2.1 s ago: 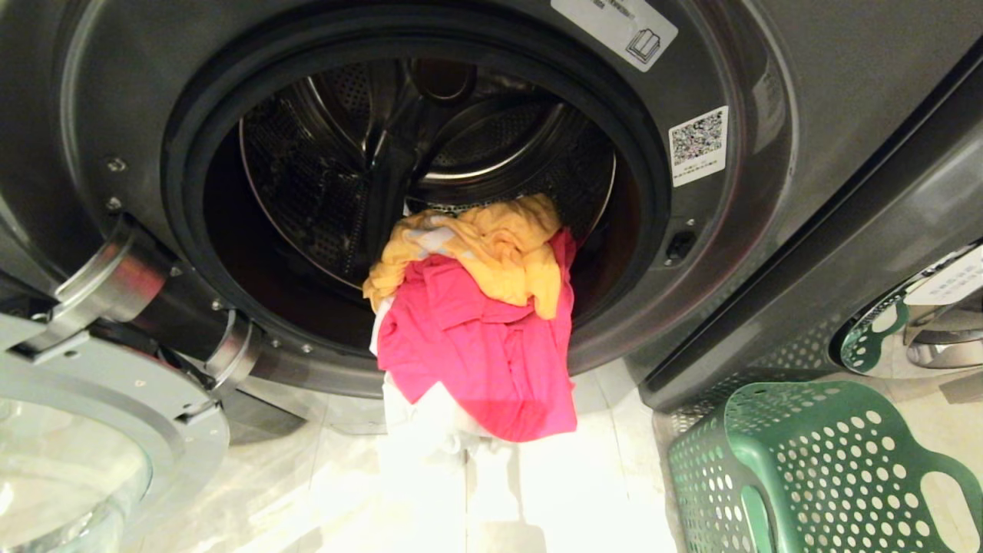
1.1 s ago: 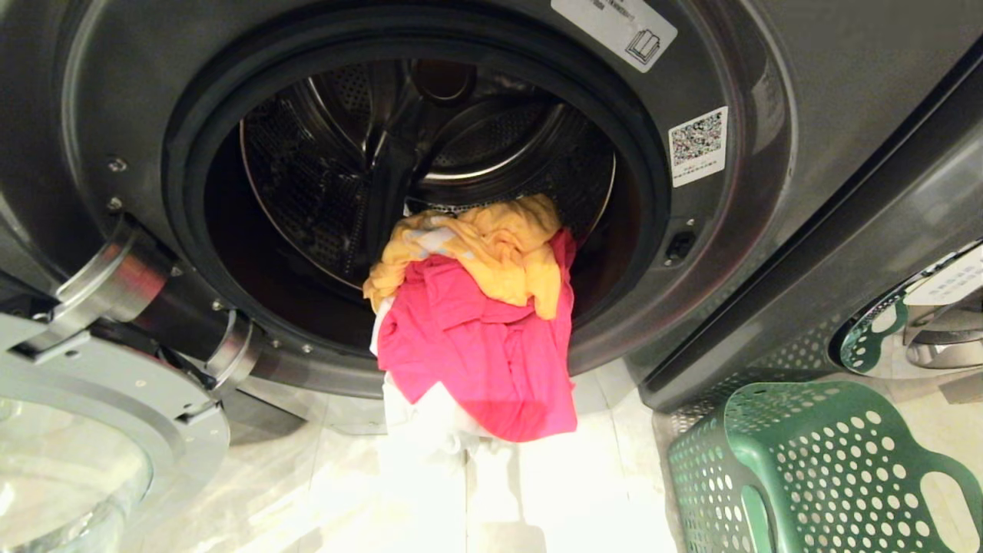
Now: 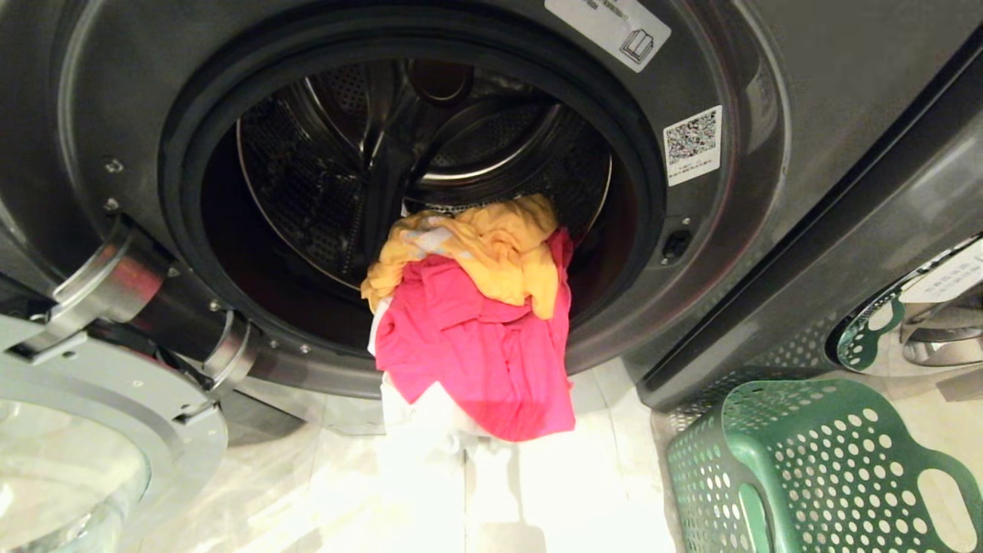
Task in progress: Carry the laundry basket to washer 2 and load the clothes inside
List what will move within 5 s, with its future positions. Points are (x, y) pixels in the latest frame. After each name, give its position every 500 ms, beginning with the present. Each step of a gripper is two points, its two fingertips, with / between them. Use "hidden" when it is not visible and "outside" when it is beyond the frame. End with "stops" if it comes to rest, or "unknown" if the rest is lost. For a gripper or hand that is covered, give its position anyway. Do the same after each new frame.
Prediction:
pink garment: (476, 341) (592, 350) (739, 381) (822, 411) stops
yellow garment: (473, 253) (601, 263) (766, 295) (860, 322) stops
white garment: (432, 396) (522, 397) (636, 406) (702, 425) stops
round washer door: (52, 461) (120, 359) (221, 258) (308, 226) (315, 221) stops
robot's right gripper: outside outside outside outside outside (839, 551)/(866, 529) (815, 537)/(870, 502) (756, 515)/(820, 474) (736, 483)/(808, 443) (724, 463)/(800, 428) (721, 435)/(799, 408)

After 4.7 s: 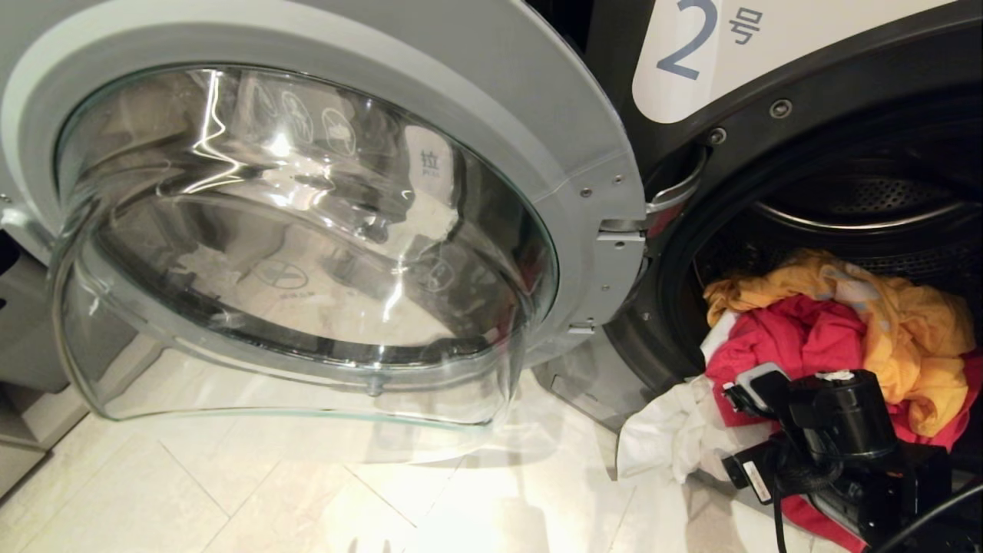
pink garment: (825, 410) (822, 407) (822, 405) (820, 396) (822, 374) (871, 342) (879, 308) (874, 298) (869, 292) (865, 286) (862, 283)
yellow garment: (862, 321) (862, 321) (862, 321) (848, 311) (805, 284) (754, 278) (744, 273) (742, 273) hidden hidden hidden
white garment: (703, 424) (703, 423) (704, 421) (707, 416) (719, 403) (770, 371) (785, 351) (782, 341) (778, 321) (774, 301) (773, 289)
robot's right gripper: (723, 453)/(800, 422) (721, 435)/(800, 408) (751, 428)/(783, 417) (775, 425)/(780, 423) (811, 342)/(817, 341) (901, 250)/(908, 250) (905, 221)/(913, 221) (878, 204)/(884, 204) (845, 171)/(851, 171) (847, 122)/(853, 122) (922, 98)/(929, 98)

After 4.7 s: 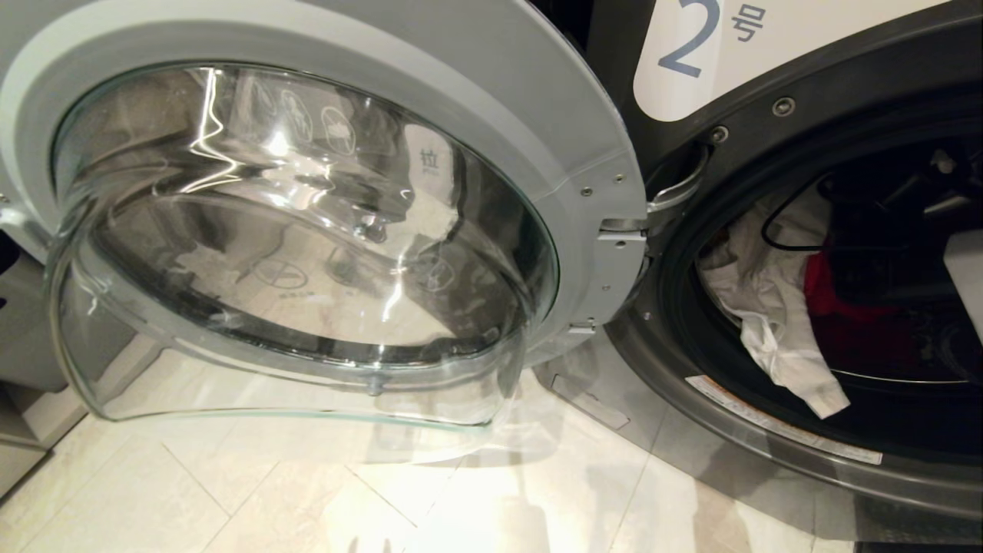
pink garment: (863, 284) (862, 283) (861, 281) (859, 278) (854, 268) stops
white garment: (773, 295) (773, 286) (773, 276) (772, 269) stops
robot's right gripper: (867, 109)/(873, 109) (942, 97)/(948, 97) (910, 142)/(916, 141) (862, 156)/(914, 149) (830, 236)/(907, 227) (842, 344)/(941, 331) (940, 461)/(948, 461) outside outside stops

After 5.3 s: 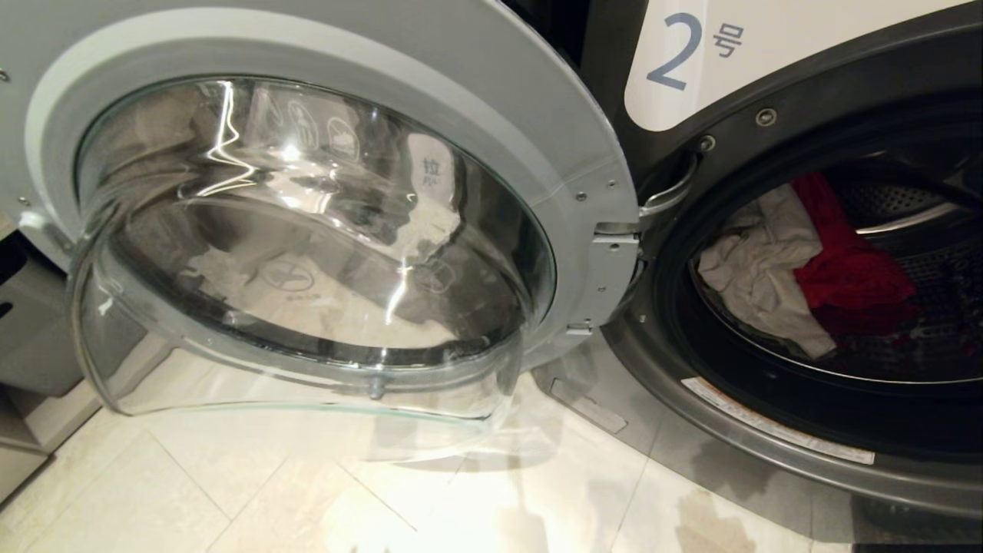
pink garment: (849, 264) (821, 284) (801, 299) (781, 314) (780, 315) (780, 315) (755, 309) (652, 287) (557, 273) (536, 266) (538, 248)
white garment: (762, 275) (743, 289) (730, 304) (717, 319) (716, 320) (716, 320) (691, 313) (598, 297) (510, 288) (490, 280) (492, 259)
round washer door: (319, 224) (341, 237) (361, 258) (381, 280) (382, 281) (382, 281) (349, 286) (228, 330) (127, 381) (115, 381) (141, 328)

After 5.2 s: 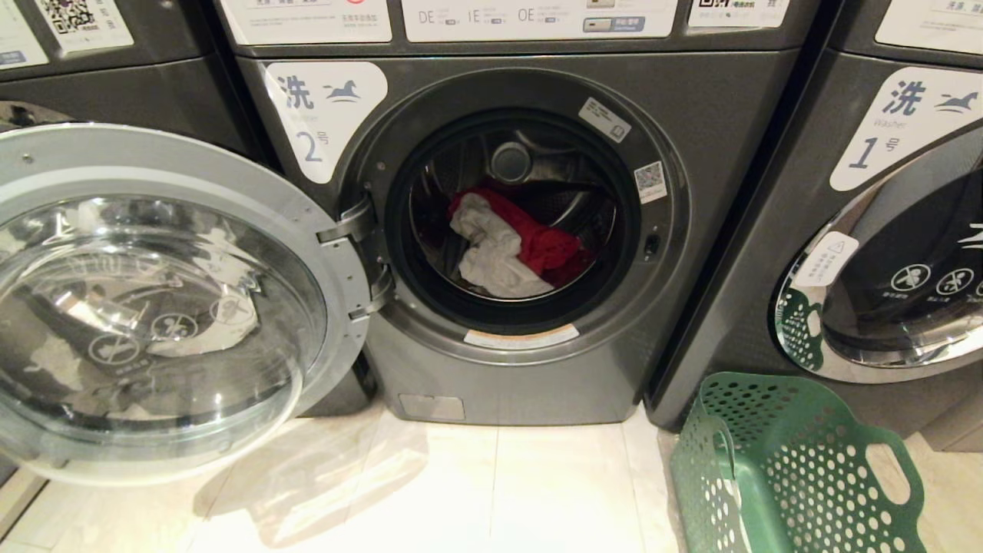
round washer door: (154, 301) (162, 287) (163, 286) (163, 286) (163, 286) (165, 290) (177, 316) (347, 319) (508, 249) (518, 219) (518, 237)
robot's left gripper: outside outside outside outside outside outside/(22, 136) (18, 182)/(56, 161) (122, 226)/(153, 182) (182, 60)/outside outside outside
robot's right gripper: outside outside outside outside outside outside outside outside outside (914, 426)/(917, 425) (640, 337)/(642, 336)

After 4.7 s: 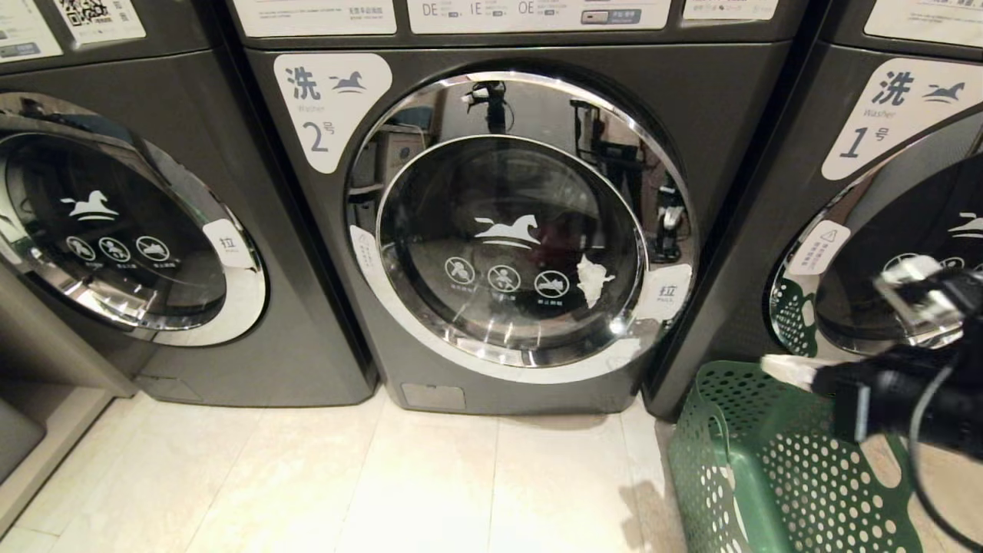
round washer door: (521, 224) (515, 247) (514, 237) (513, 223) (513, 211) stops
robot's right gripper: (766, 365)/(768, 364) (619, 327)/(621, 326) (654, 304)/(656, 303) (664, 257)/(666, 256) (653, 238)/(655, 237) (660, 252)/(662, 252) (766, 410)/(769, 409) outside outside outside outside

